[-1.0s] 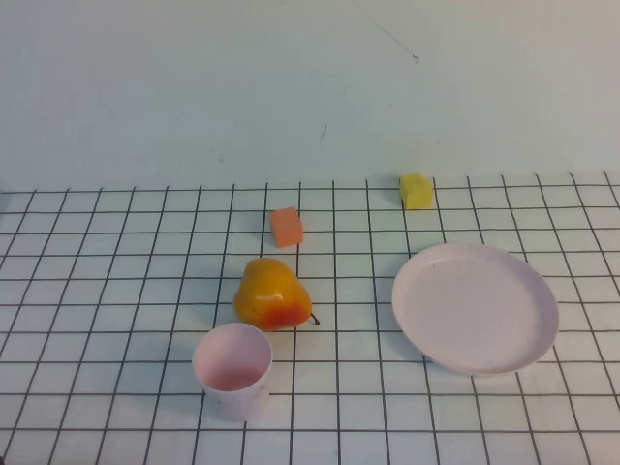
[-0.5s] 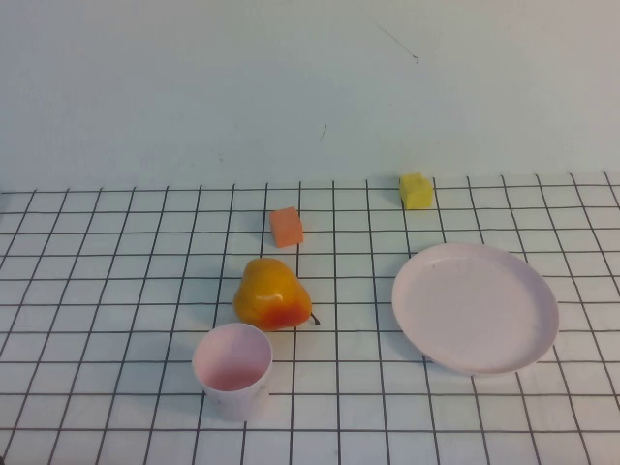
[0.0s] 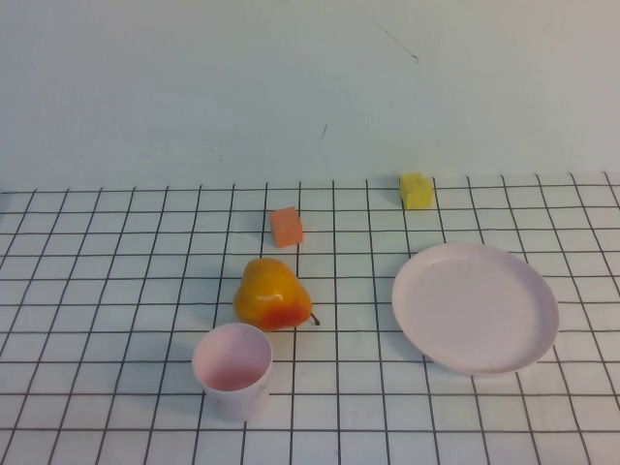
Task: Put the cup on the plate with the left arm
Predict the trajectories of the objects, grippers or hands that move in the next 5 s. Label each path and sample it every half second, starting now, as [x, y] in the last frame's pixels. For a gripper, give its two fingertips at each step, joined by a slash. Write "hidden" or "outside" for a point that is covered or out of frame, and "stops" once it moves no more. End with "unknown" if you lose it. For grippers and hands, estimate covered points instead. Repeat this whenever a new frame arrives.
pink cup: [233, 372] [233, 372] [233, 372] [233, 372] [233, 372] [249, 366] [329, 335] [409, 304] [460, 285] [467, 284] [470, 284]
robot's left gripper: outside outside outside outside [91, 255]/[136, 259] [183, 309]/[227, 322] [199, 355]/[217, 361] [306, 332]/[307, 332] [454, 261]/[455, 261] [436, 269]/[458, 282] [395, 100]/[397, 102]

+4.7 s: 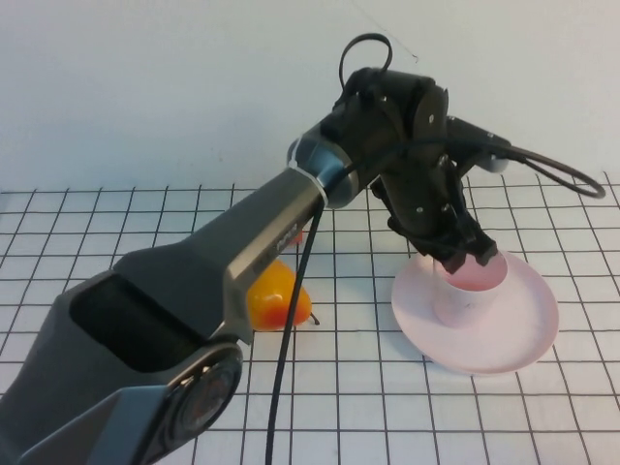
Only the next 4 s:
robot's left gripper: [432, 250]/[454, 264] outside outside [134, 76]/[134, 76] [144, 197]/[144, 197] outside outside outside outside

